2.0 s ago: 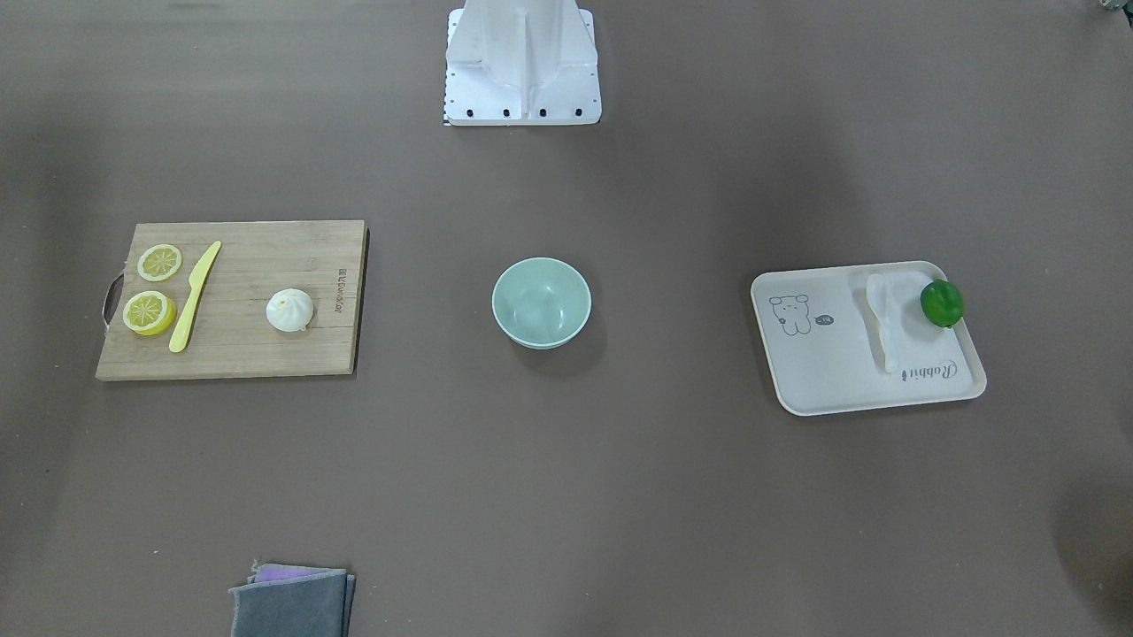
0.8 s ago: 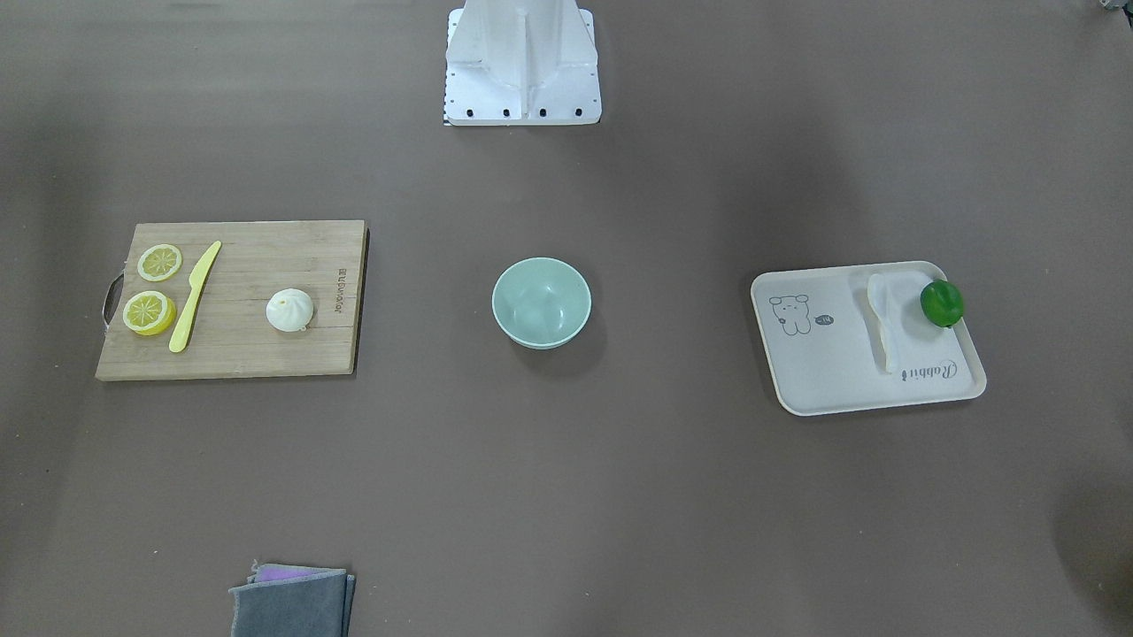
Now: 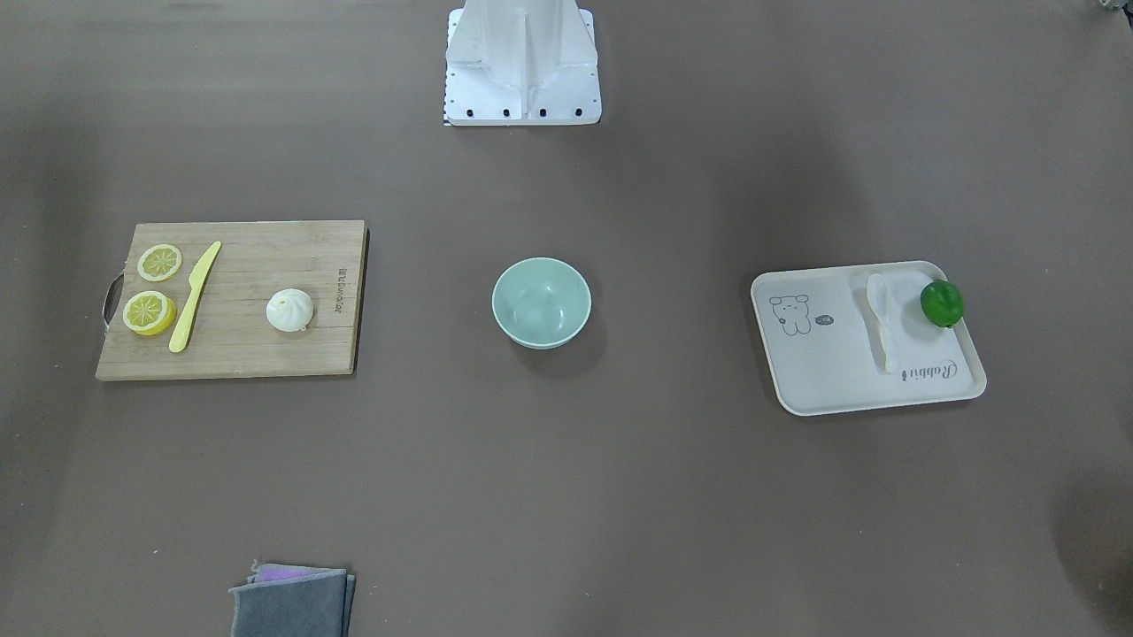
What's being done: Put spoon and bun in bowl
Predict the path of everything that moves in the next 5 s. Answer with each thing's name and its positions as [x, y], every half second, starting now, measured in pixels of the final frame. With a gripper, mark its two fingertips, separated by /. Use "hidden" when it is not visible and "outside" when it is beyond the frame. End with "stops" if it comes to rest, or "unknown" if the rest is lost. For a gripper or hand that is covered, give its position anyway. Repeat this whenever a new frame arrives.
white spoon: [882, 318] [882, 318] [882, 318] [882, 318] [882, 318] [882, 318] [882, 318] [882, 318] [823, 317] [741, 316] [661, 316]
robot's left gripper: outside outside outside outside/[1091, 227] [1044, 286]/[978, 279] [961, 333]/[906, 328] [914, 345]/[869, 342] [898, 343]/[869, 341] [876, 342]/[866, 341] [800, 352]/[790, 350] [647, 335]/[635, 333]
robot's right gripper: outside outside outside outside [62, 235]/outside [175, 237]/[109, 254] [200, 234]/[135, 251] [201, 234]/[136, 250] [205, 233]/[141, 250] [238, 241]/[173, 257] [283, 258]/[219, 273]

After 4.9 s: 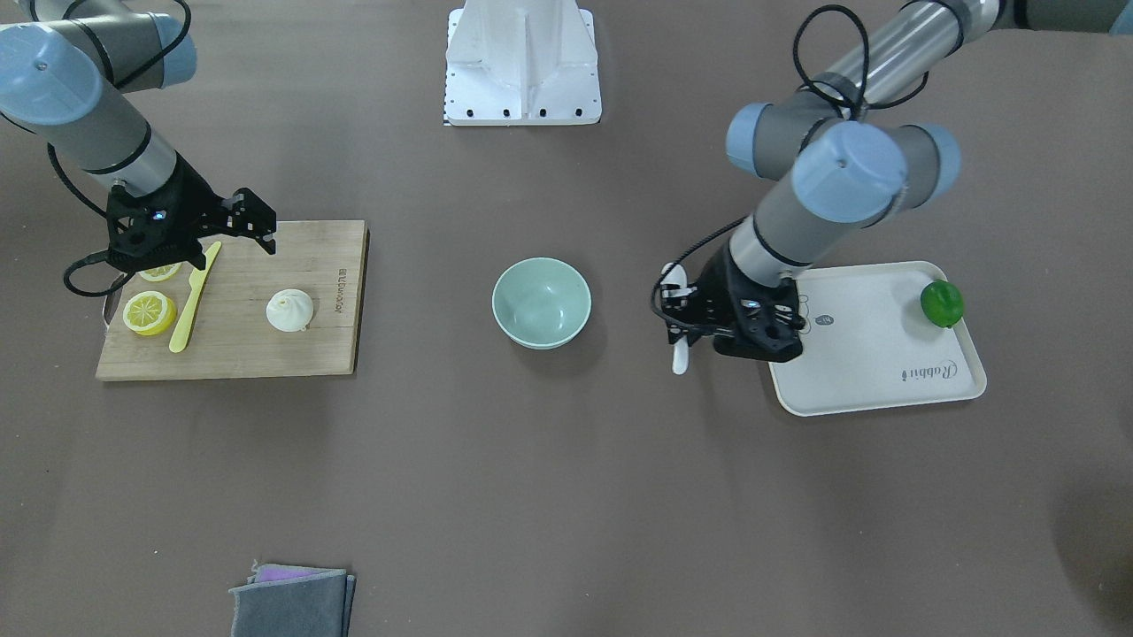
white spoon: [676, 315] [598, 321] [545, 326] stops
white bun: [290, 310] [290, 310] [290, 310] [290, 310] [290, 310] [313, 305] [407, 287] [486, 276] [527, 282] [544, 285] [544, 285]
robot's left gripper: [674, 338]/[663, 337] [569, 339]/[558, 337] [549, 347]/[538, 345] [549, 347]/[537, 345] [559, 348]/[525, 342] [572, 348]/[516, 338] [686, 341]/[630, 325] [838, 339]/[781, 317] [859, 339]/[798, 316] [934, 342]/[867, 322] [1120, 310]/[1042, 292]
robot's right gripper: [275, 253]/[211, 268] [296, 270]/[233, 285] [303, 272]/[241, 287] [315, 293]/[255, 307] [310, 306]/[259, 317] [300, 307]/[290, 309] [403, 285]/[395, 286] [532, 282]/[525, 282] [545, 292]/[505, 296] [383, 274]/[313, 284] [131, 293]/[48, 310]

